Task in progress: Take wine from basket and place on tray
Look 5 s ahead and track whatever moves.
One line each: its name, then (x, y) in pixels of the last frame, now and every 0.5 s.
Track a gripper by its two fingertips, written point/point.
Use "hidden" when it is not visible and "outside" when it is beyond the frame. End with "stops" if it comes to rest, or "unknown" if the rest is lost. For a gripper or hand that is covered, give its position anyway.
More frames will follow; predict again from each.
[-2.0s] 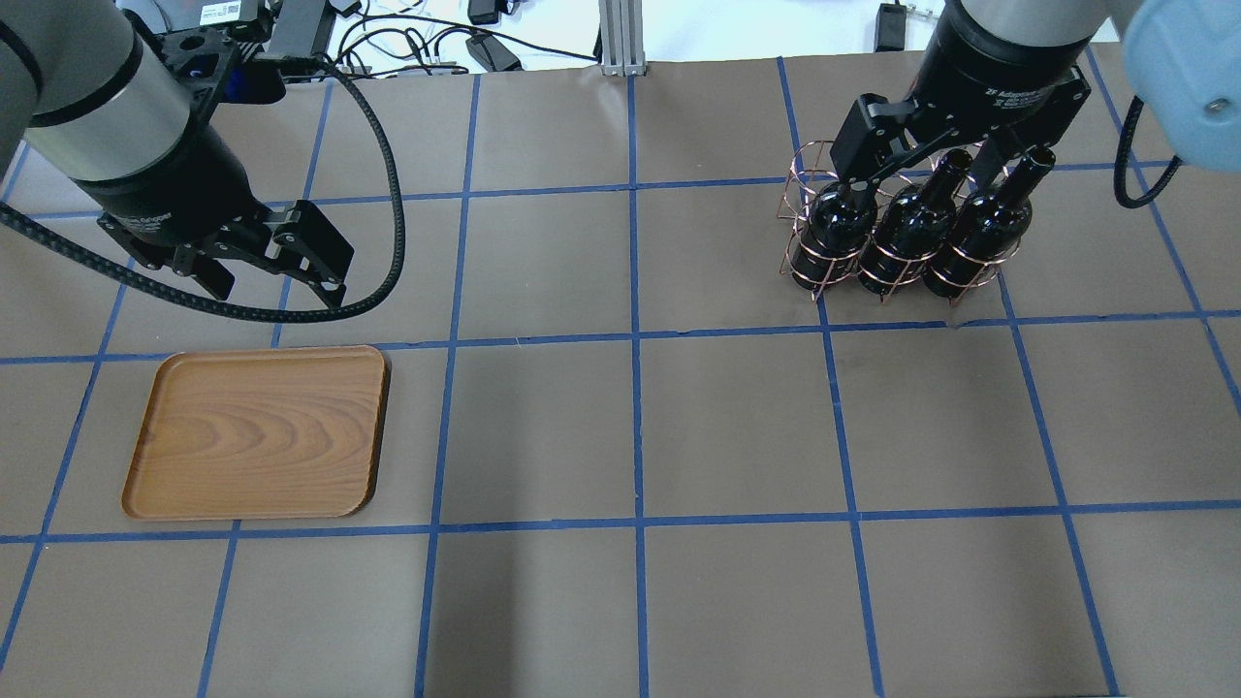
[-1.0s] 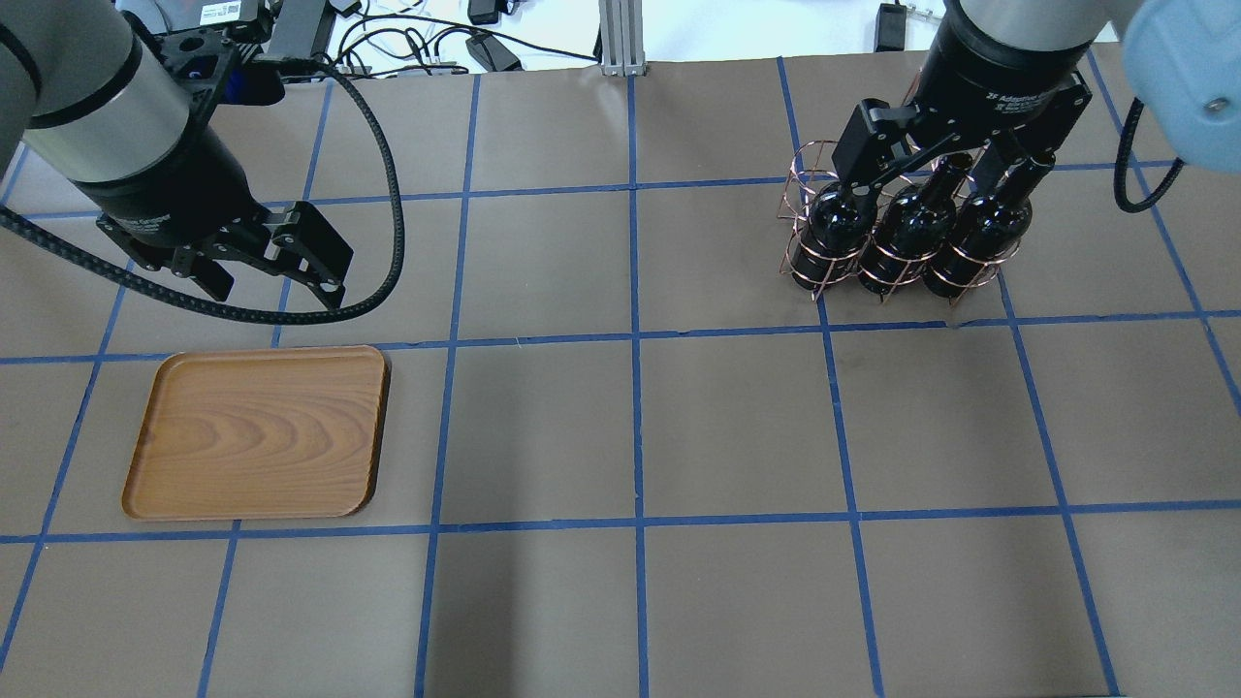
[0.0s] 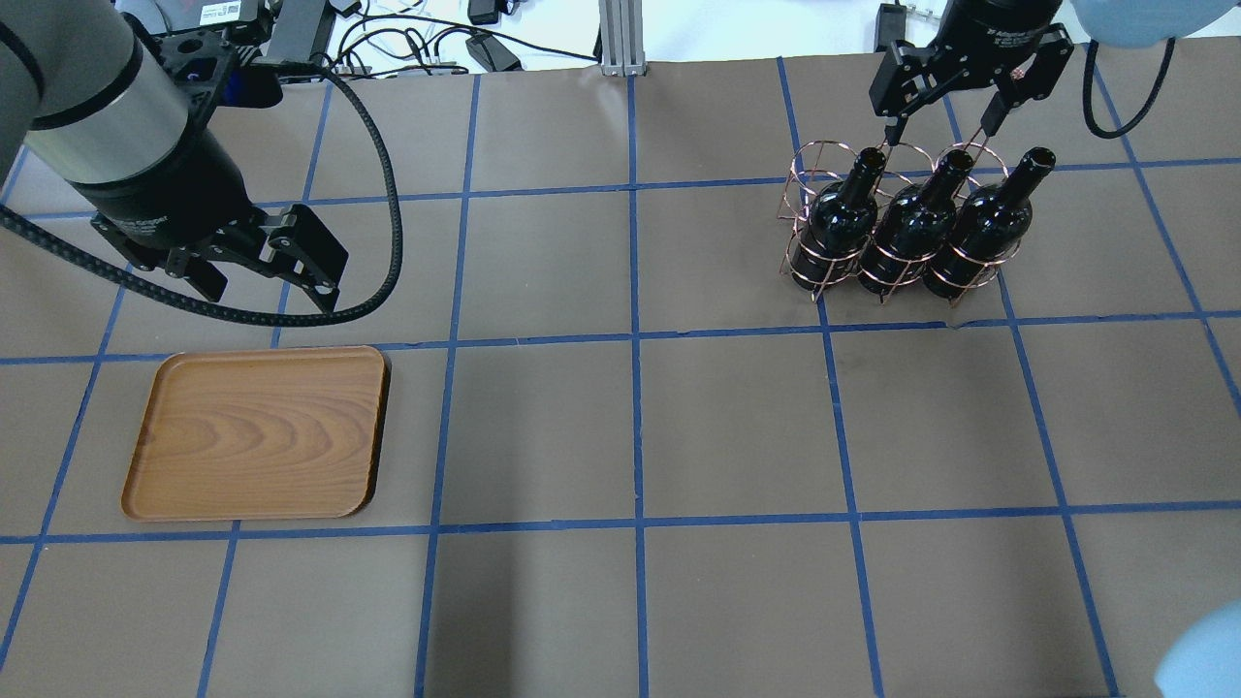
dark wine bottle: (913, 227) (913, 227) (913, 227) (924, 213) (968, 232) (848, 294) (674, 320) (628, 321) (587, 323) stops
robot's left gripper: (226, 292)/(330, 301) (222, 292)/(326, 302) (221, 292)/(325, 301) (221, 292)/(325, 302) (219, 292)/(324, 301) (212, 287)/(317, 296) (165, 277)/(271, 286) (140, 273)/(246, 284) (141, 278)/(247, 288) (142, 287)/(248, 296) (208, 264)/(310, 271)
robot's right gripper: (895, 136)/(986, 127) (908, 169)/(987, 163) (924, 182)/(970, 178) (947, 166)/(979, 163) (1015, 144)/(1055, 139) (842, 245)/(879, 242) (646, 273)/(680, 275) (566, 267)/(598, 271) (555, 275)/(610, 281) (598, 220)/(692, 224) (777, 180)/(881, 168)

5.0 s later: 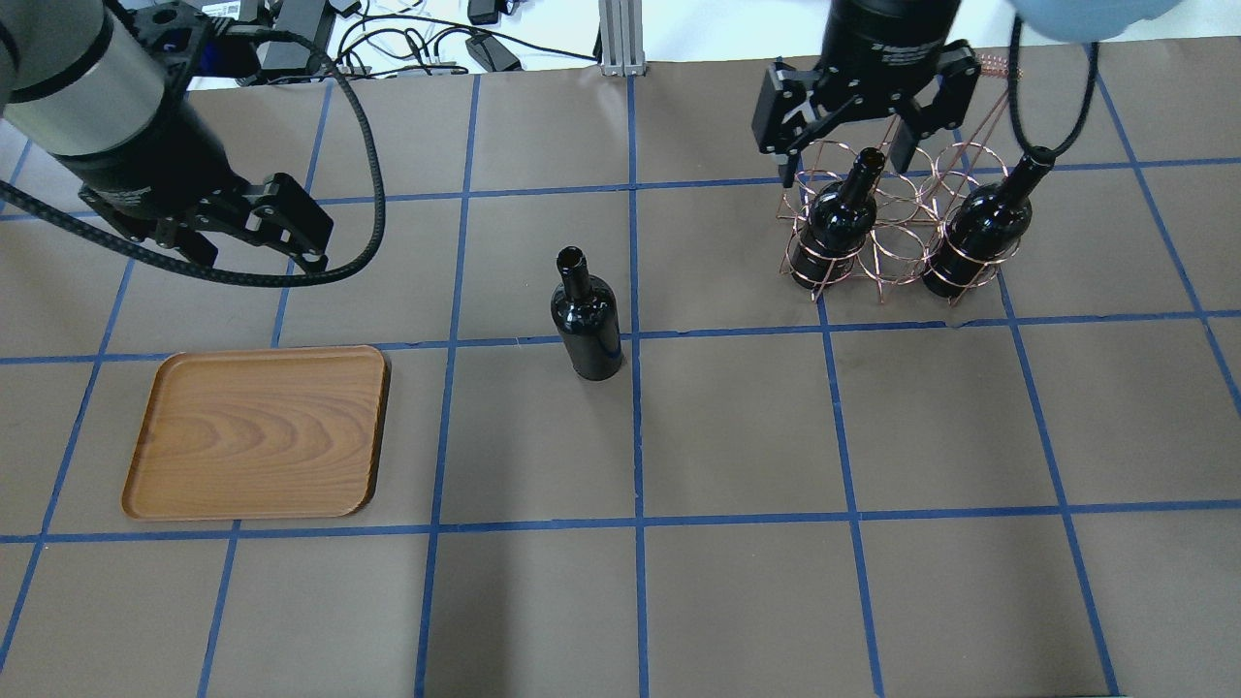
robot's left gripper: (215, 262)/(317, 270) (341, 238)/(439, 254) (477, 242)/(568, 260) (529, 235)/(614, 254) (540, 236)/(618, 258) (548, 246)/(617, 268) (552, 258)/(611, 278) (554, 267)/(601, 283) (551, 259)/(604, 277) (549, 256)/(606, 276) (565, 265)/(589, 275)
robot's right gripper: (786, 181)/(890, 168) (854, 179)/(958, 161) (850, 140)/(955, 123) (847, 144)/(954, 137) (846, 156)/(954, 155) (845, 157)/(953, 156) (836, 158)/(944, 160) (816, 164)/(926, 169) (852, 154)/(962, 158) (904, 149)/(1016, 144) (895, 158)/(1005, 155)

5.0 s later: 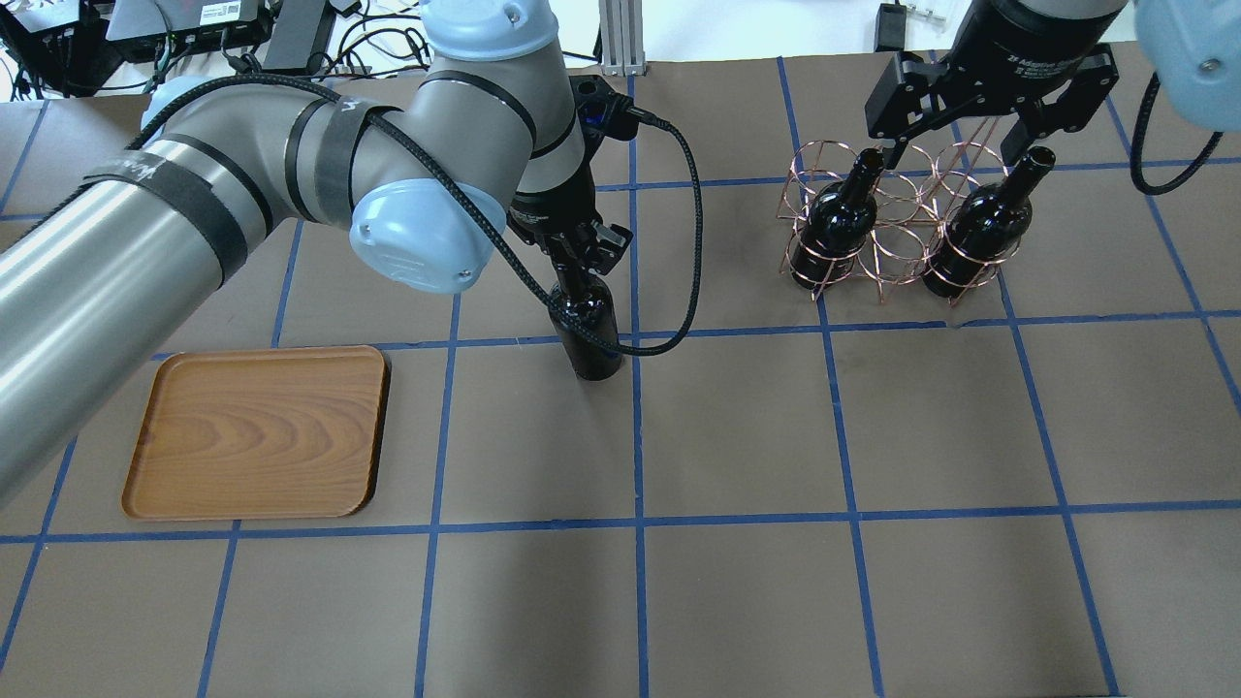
dark wine bottle: (586, 322) (586, 322) (586, 322) (587, 322) (560, 318) (489, 307) (385, 311) (264, 339) (218, 371) (209, 379) (206, 392)
robot's left gripper: (565, 265)/(589, 275) (564, 266)/(589, 276) (560, 266)/(594, 280) (551, 262)/(600, 282) (562, 268)/(588, 279) (513, 251)/(539, 264) (346, 228)/(373, 239) (210, 279)/(236, 287) (155, 316)/(181, 322) (142, 325)/(168, 330) (142, 326)/(172, 332)
robot's right gripper: (893, 159)/(1003, 156) (881, 157)/(990, 165) (875, 155)/(984, 163) (842, 159)/(949, 168) (839, 155)/(946, 163) (838, 153)/(946, 162) (838, 155)/(946, 161) (846, 157)/(953, 156) (879, 147)/(987, 142) stops

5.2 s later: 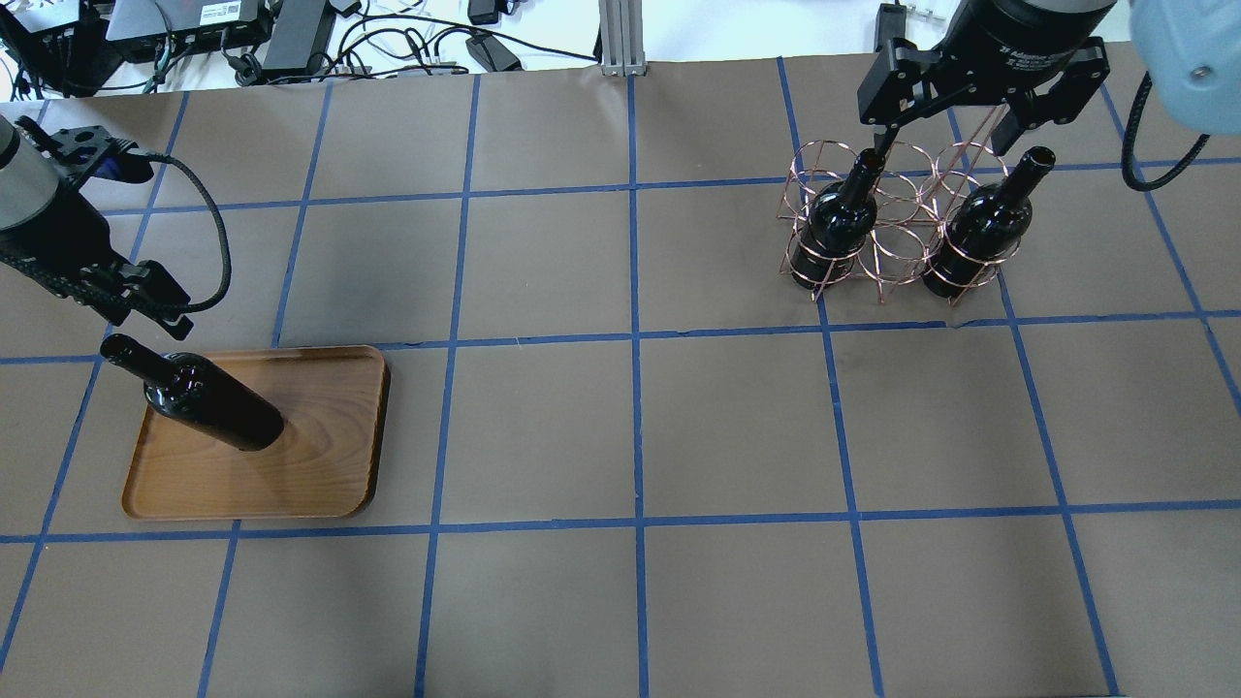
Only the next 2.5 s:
robot's left gripper: (131, 321)/(179, 331) (62, 291)/(151, 298) (79, 245)/(187, 246) (175, 239)/(284, 244) (235, 248)/(343, 254) (241, 253)/(349, 260)

